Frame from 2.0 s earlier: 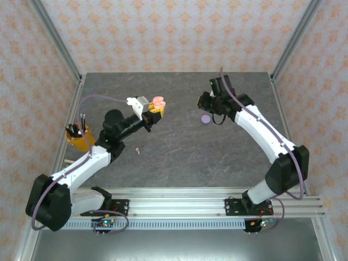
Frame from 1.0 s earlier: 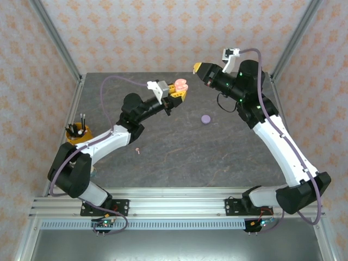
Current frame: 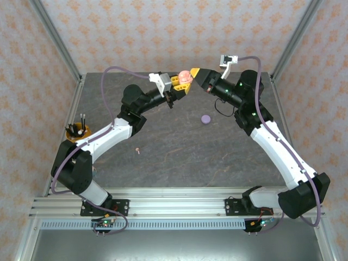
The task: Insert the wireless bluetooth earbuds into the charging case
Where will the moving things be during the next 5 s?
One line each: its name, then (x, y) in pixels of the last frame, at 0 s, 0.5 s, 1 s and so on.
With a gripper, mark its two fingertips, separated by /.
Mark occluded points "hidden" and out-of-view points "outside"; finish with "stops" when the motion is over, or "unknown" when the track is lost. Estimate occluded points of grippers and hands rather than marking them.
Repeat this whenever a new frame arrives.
pink charging case: (185, 77) (185, 76) (185, 77) (185, 78) (179, 80) (173, 83) (140, 79) (121, 85) (113, 87) (110, 88) (110, 89)
pink earbud: (190, 76) (189, 77) (188, 79) (187, 80) (182, 82) (177, 83) (144, 79) (124, 84) (117, 86) (114, 87) (114, 88)
robot's left gripper: (187, 79)/(189, 83) (187, 78)/(189, 82) (188, 79)/(190, 83) (188, 81)/(190, 84) (188, 81)/(190, 84) (175, 84)/(177, 87) (142, 81)/(146, 83) (123, 86)/(128, 87) (114, 87)/(119, 88) (113, 89)/(118, 90) (113, 90)/(117, 90)
robot's right gripper: (192, 71)/(193, 72) (192, 73)/(193, 73) (191, 74)/(192, 75) (189, 78)/(192, 78) (188, 79)/(197, 80) (201, 80)/(210, 83) (171, 121)/(181, 124) (143, 142)/(153, 141) (137, 152)/(146, 149) (135, 151)/(143, 148) (137, 151)/(143, 149)

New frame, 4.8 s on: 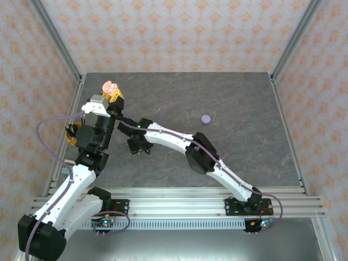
pink charging case: (110, 88) (110, 89) (110, 89) (111, 90) (113, 90) (116, 89) (117, 88) stops
pink earbud: (114, 87) (114, 88) (113, 88) (115, 89) (117, 89) (120, 89) (121, 88) stops
pink earbud: (138, 151) hidden hidden hidden hidden (176, 147) stops
robot's left gripper: (113, 89)/(117, 90) (112, 90)/(117, 91) (112, 90)/(116, 91) (113, 91)/(118, 92) (115, 91)/(120, 91) (119, 91)/(123, 91) stops
robot's right gripper: (136, 151)/(143, 149) (138, 151)/(143, 149) (140, 150)/(143, 149) (156, 153)/(158, 152) (174, 147)/(178, 145) (173, 141)/(181, 140) (172, 144)/(180, 144) (173, 146)/(180, 146) stops

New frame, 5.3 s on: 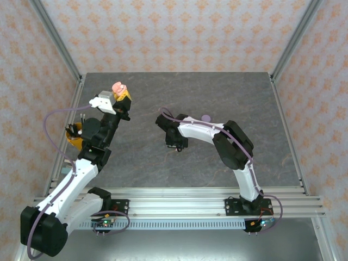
pink charging case: (119, 89) (119, 87) (121, 87) (129, 90) (141, 92) (147, 92) (155, 95) (170, 91) (186, 86) (193, 85) (194, 85)
pink earbud: (123, 88) (122, 86) (125, 87) (133, 89) (145, 91) (150, 92) (158, 94) (173, 91) (189, 87) (196, 86) hidden
robot's left gripper: (122, 90)/(126, 91) (121, 89)/(125, 90) (122, 88)/(126, 89) (131, 91)/(135, 92) (145, 94)/(148, 95) (147, 93)/(151, 94) (155, 99)/(158, 101) (171, 99)/(174, 102) (189, 89)/(191, 92) (195, 86)/(196, 90) (196, 87)/(197, 91)
robot's right gripper: (175, 146)/(179, 146) (175, 146)/(179, 146) (177, 146)/(179, 147) (185, 136)/(187, 136) (188, 130)/(190, 130) (188, 138)/(190, 138) (190, 125)/(192, 125) (200, 96)/(203, 97) (200, 83)/(203, 83) (203, 74)/(205, 74) (200, 77)/(202, 77)

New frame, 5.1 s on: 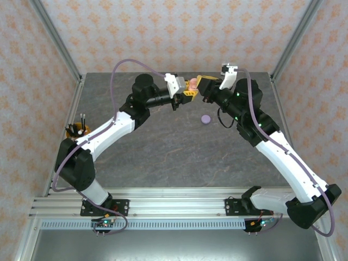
pink charging case: (194, 85) (194, 82) (194, 82) (193, 81) (191, 80) (191, 80) (191, 80) (192, 86) (192, 92) (192, 98) (191, 101)
robot's left gripper: (196, 87)/(197, 91) (195, 84)/(197, 89) (195, 84)/(197, 88) (195, 84)/(197, 88) (194, 83)/(195, 87) (194, 83)/(195, 87) (194, 84)/(196, 87) (193, 91)/(195, 95) (193, 97)/(195, 100) (193, 101)/(195, 104) (192, 101)/(193, 103)
robot's right gripper: (199, 78)/(202, 78) (199, 79)/(201, 79) (197, 79)/(200, 79) (196, 80)/(198, 79) (193, 80)/(195, 79) (190, 80)/(195, 79) (187, 78)/(196, 77) (201, 64)/(211, 66) (196, 75)/(200, 77) (190, 91)/(193, 93) (208, 99)/(212, 100)

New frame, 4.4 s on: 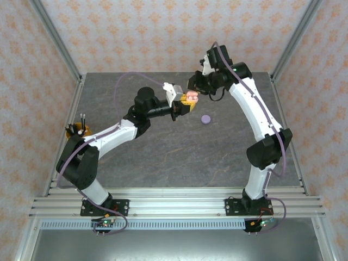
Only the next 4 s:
pink charging case: (192, 97) (191, 101) (191, 104) hidden hidden (187, 121) stops
robot's left gripper: (193, 99)/(195, 102) (193, 102)/(195, 105) (192, 104)/(194, 105) (192, 112)/(195, 112) (187, 121)/(190, 120) (180, 123)/(191, 120) (156, 105)/(173, 102) (125, 103)/(146, 105) (104, 118)/(125, 118)
robot's right gripper: (189, 88)/(192, 90) (201, 99)/(205, 100) (220, 111)/(224, 113) (221, 114)/(225, 116) (221, 115)/(225, 117) (221, 114)/(225, 117) (221, 104)/(239, 115) (248, 103)/(268, 113) (245, 125)/(263, 132)

